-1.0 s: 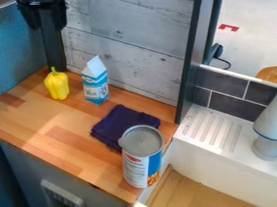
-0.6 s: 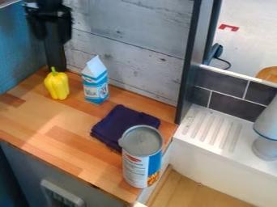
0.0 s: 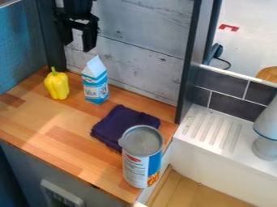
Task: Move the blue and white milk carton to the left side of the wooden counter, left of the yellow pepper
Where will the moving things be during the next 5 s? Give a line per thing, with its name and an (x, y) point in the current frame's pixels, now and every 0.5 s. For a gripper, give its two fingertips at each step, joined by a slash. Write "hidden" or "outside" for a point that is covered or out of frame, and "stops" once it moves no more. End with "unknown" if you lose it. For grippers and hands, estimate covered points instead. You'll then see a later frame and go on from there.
blue and white milk carton: (95, 81) (95, 81) (95, 81) (95, 81) (94, 79) (92, 75) (77, 71) (37, 85) (11, 91) (7, 100) (7, 103)
black robot gripper: (65, 45)/(87, 51) (69, 51)/(91, 58) (76, 59)/(97, 66) (82, 64)/(101, 71) (81, 68)/(101, 74) (77, 62)/(98, 70) (59, 58)/(82, 67) (15, 72)/(40, 81) (0, 78)/(13, 87) (0, 88)/(8, 96) (0, 90)/(8, 99)

